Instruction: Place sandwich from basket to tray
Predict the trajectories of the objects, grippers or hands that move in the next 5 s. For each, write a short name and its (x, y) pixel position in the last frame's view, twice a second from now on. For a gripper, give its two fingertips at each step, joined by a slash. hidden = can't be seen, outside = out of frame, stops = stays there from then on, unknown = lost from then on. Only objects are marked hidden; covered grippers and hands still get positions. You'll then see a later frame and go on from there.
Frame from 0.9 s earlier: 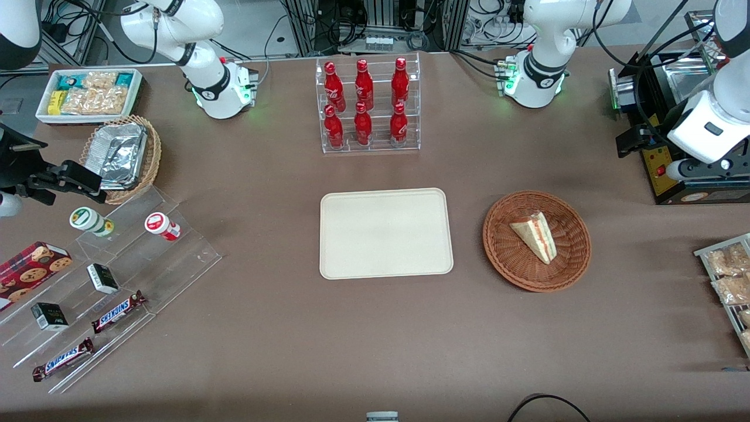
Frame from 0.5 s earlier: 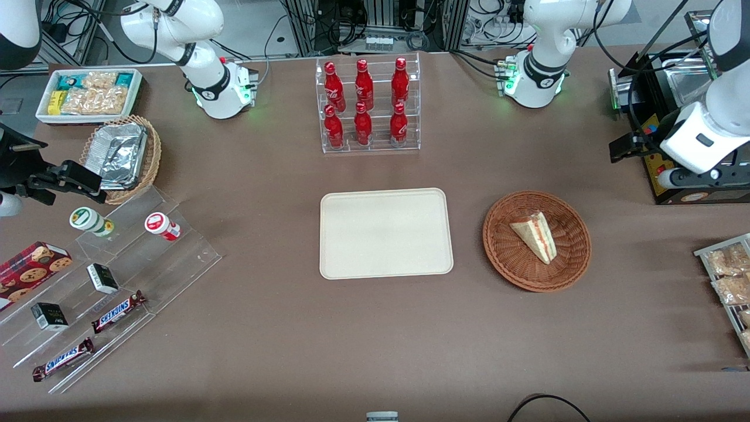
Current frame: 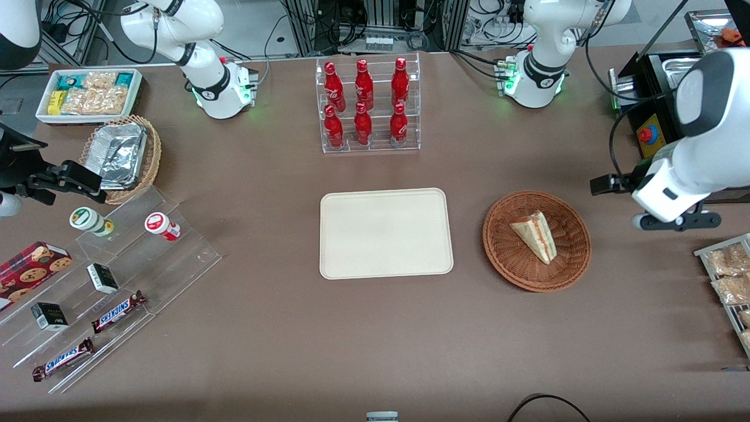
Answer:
triangular sandwich: (536, 236) (536, 236) (536, 236) (536, 236) (536, 236) (536, 236) (539, 239) (528, 244) (492, 249) hidden hidden
gripper: (595, 191)/(638, 189) (563, 217)/(600, 214) (540, 230)/(571, 220) (534, 234)/(558, 215) (531, 235)/(552, 214) (529, 233)/(547, 215) (537, 229)/(542, 225) (526, 231)/(531, 229) (484, 242)/(489, 241) (423, 240)/(428, 239) (395, 236)/(400, 235)

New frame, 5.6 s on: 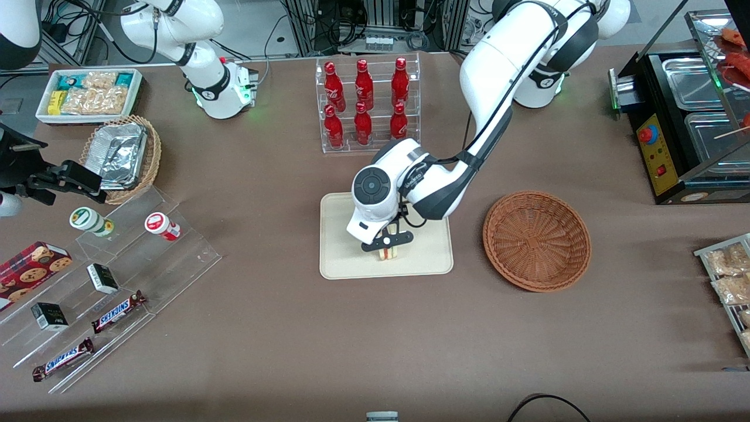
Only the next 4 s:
gripper: (382, 223)/(387, 222) (385, 222)/(390, 221) (387, 219)/(392, 218) (376, 224)/(401, 218) (391, 228)/(425, 217) (437, 240)/(472, 226) (491, 235)/(527, 222) (522, 219)/(559, 204) (569, 194)/(610, 182)

